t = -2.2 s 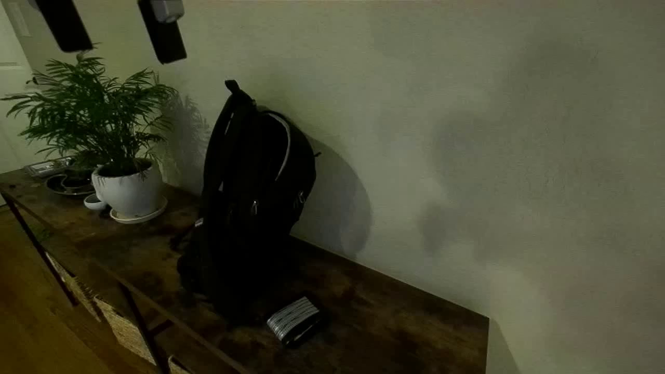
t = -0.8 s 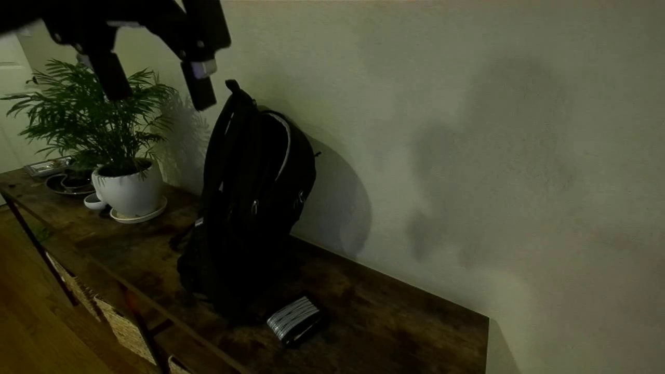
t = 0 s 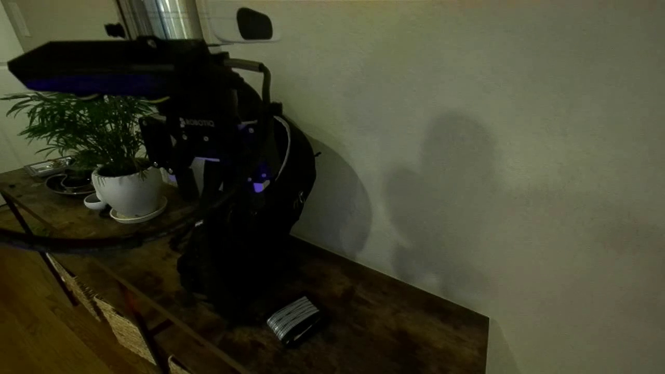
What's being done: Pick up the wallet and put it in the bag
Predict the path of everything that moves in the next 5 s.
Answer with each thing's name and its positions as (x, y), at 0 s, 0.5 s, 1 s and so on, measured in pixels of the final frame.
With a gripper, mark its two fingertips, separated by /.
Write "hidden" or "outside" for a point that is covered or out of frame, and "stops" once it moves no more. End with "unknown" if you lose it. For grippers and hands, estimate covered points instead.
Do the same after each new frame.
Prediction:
gripper: (259, 205)/(198, 198) (260, 206)/(199, 199) (256, 238)/(201, 224) (281, 277)/(233, 259) (283, 280)/(236, 263) (292, 304)/(248, 285) (310, 328)/(268, 309) (320, 346)/(281, 324) (328, 349)/(291, 327) (325, 347)/(290, 325) (310, 339)/(293, 327)

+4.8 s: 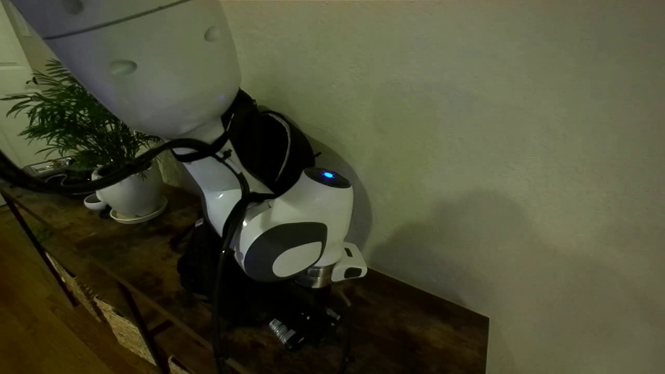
gripper: (317, 343)/(292, 327) (308, 336)/(301, 331) (307, 332)/(305, 331) (324, 315)/(304, 303) (326, 315)/(291, 292) (316, 330)/(282, 305) (316, 331)/(284, 304) (316, 336)/(284, 309) (317, 334)/(286, 307) (311, 327)/(280, 301) (304, 324)/(280, 305)

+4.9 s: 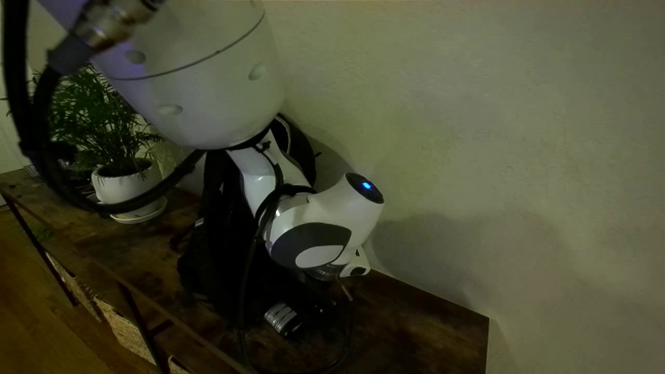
striped black and white wallet: (291, 316) (286, 314) (284, 311) (294, 307) (315, 306) (326, 306) stops
gripper: (306, 325)/(279, 303) (300, 320)/(287, 310) (299, 313)/(297, 311) (307, 307)/(305, 306) (329, 302)/(327, 301) (334, 295)/(332, 295) (324, 288)/(322, 288) (326, 291)/(312, 291) (326, 278)/(293, 278) (318, 267)/(278, 265) (333, 253)/(293, 251)

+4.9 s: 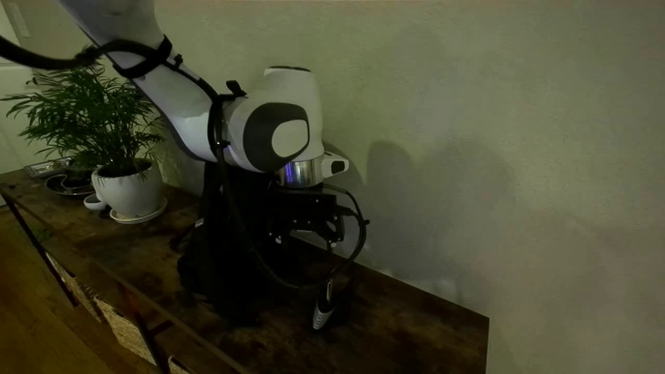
striped black and white wallet: (324, 304) (324, 304) (324, 304) (324, 304) (324, 304) (324, 304) (324, 304) (323, 305) (318, 310) (309, 306) (303, 281)
gripper: (330, 254)/(290, 251) (350, 267)/(308, 261) (350, 289)/(309, 277) (346, 297)/(307, 283) (349, 297)/(311, 282) (350, 300)/(313, 285) (343, 301)/(316, 291) (334, 299)/(325, 295) (329, 305)/(320, 302) (320, 303)/(311, 300) (315, 274)/(305, 272)

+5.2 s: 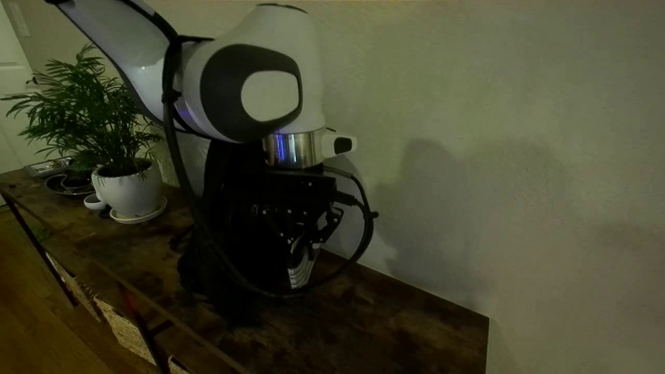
striped black and white wallet: (302, 263) (302, 224) (298, 184) (287, 146) (263, 113) (256, 114) (258, 132) (267, 152) (274, 157) (280, 155) (286, 156)
gripper: (314, 257)/(303, 255) (315, 215)/(304, 215) (310, 169)/(299, 170) (306, 144)/(295, 146) (278, 109)/(267, 111) (270, 109)/(259, 111) (271, 129)/(260, 131) (281, 150)/(271, 152) (286, 157)/(277, 158) (285, 147)/(277, 148) (295, 148)/(287, 149)

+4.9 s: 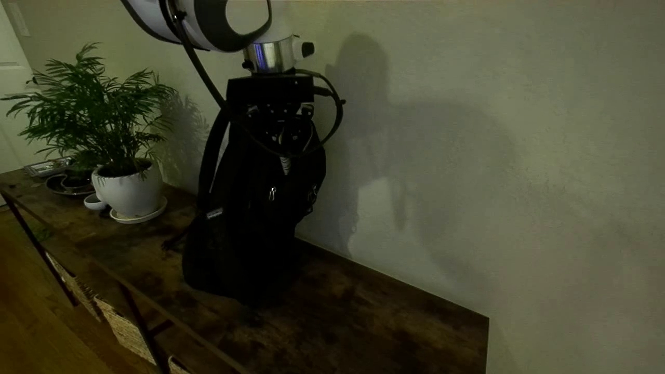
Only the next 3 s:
gripper: (294, 148)/(286, 149) (298, 149)/(290, 149) (304, 141)/(282, 140) (314, 139)/(276, 137) (301, 142)/(259, 139) (287, 133)/(242, 129) (309, 149)/(263, 146)

